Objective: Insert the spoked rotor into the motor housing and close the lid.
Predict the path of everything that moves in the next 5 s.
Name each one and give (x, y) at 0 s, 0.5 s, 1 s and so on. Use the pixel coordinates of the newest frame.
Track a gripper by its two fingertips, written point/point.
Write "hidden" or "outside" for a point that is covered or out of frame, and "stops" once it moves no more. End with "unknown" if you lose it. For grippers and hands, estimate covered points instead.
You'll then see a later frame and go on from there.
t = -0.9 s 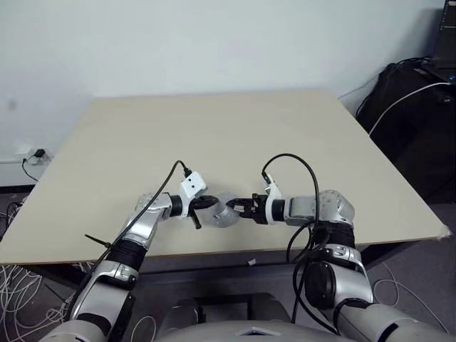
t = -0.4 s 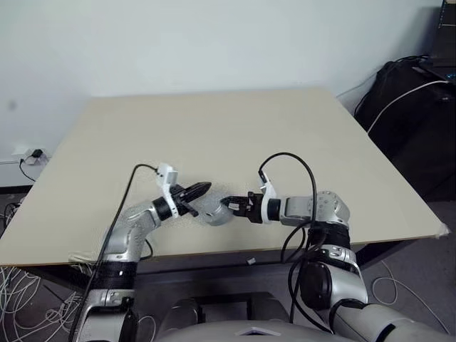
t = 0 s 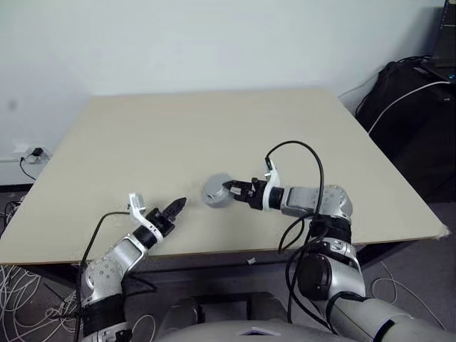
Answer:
round gray motor housing: (218, 191) (207, 178) (202, 177) (197, 181) (194, 182) (193, 183) (189, 188) (166, 189) (144, 190) (135, 193) (134, 195)
left gripper: (187, 197)/(183, 207) (185, 182)/(187, 197) (195, 180)/(199, 197) (194, 174)/(197, 194) (194, 172)/(195, 192) (193, 175)/(195, 193) (189, 180)/(190, 197) (167, 181)/(168, 196) (144, 181)/(145, 194) (134, 182)/(135, 195) (133, 181)/(135, 198)
right gripper: (222, 185)/(228, 194) (212, 172)/(218, 183) (206, 170)/(213, 182) (202, 175)/(209, 186) (199, 177)/(207, 188) (201, 175)/(211, 188) (209, 176)/(222, 188) (215, 188)/(229, 189) (220, 199)/(236, 191) (219, 204)/(236, 190) (218, 204)/(235, 190)

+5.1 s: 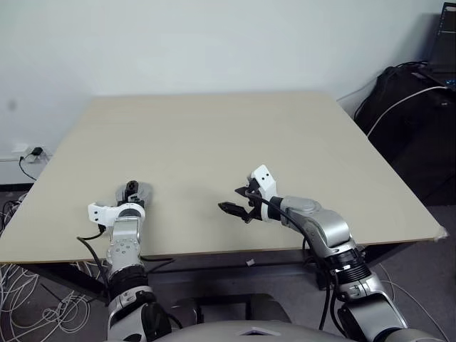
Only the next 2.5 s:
round gray motor housing: (134, 196) (134, 201) (140, 197) (142, 195) stops
left gripper: (133, 181)/(135, 199) (135, 201)/(130, 209) (177, 200)/(148, 204) (191, 185)/(158, 185) (195, 194)/(170, 186) (190, 196)/(165, 189)
right gripper: (218, 204)/(234, 190) (216, 204)/(232, 190) (217, 208)/(233, 194) (239, 198)/(258, 183) (263, 201)/(287, 191) (269, 197)/(294, 190)

